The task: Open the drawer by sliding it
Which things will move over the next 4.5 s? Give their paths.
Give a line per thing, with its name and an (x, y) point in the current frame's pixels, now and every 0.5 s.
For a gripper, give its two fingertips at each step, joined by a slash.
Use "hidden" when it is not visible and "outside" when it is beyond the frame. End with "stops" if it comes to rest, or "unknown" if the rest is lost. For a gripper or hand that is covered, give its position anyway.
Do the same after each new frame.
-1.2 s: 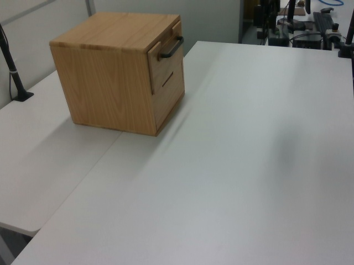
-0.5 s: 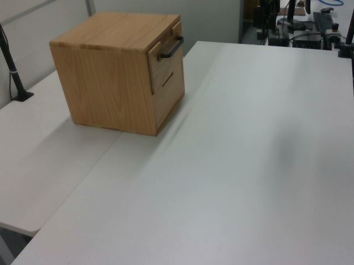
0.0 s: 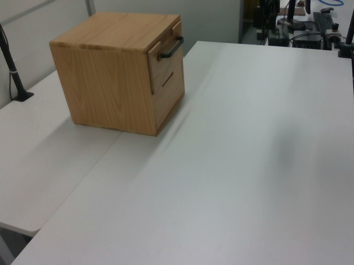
wooden drawer with black handle: (153, 56) (153, 56) (153, 56) (153, 56) (153, 56) (153, 56) (162, 57) (178, 60) (192, 62) (196, 63)
gripper: (271, 30)/(261, 40) (251, 37)/(233, 44) (208, 52)/(186, 42) (187, 61)/(168, 45) (177, 56)/(165, 44) (174, 53)/(170, 49) (184, 54)/(180, 51) (220, 57)/(216, 54) (235, 59)/(230, 57) (248, 65)/(234, 61)

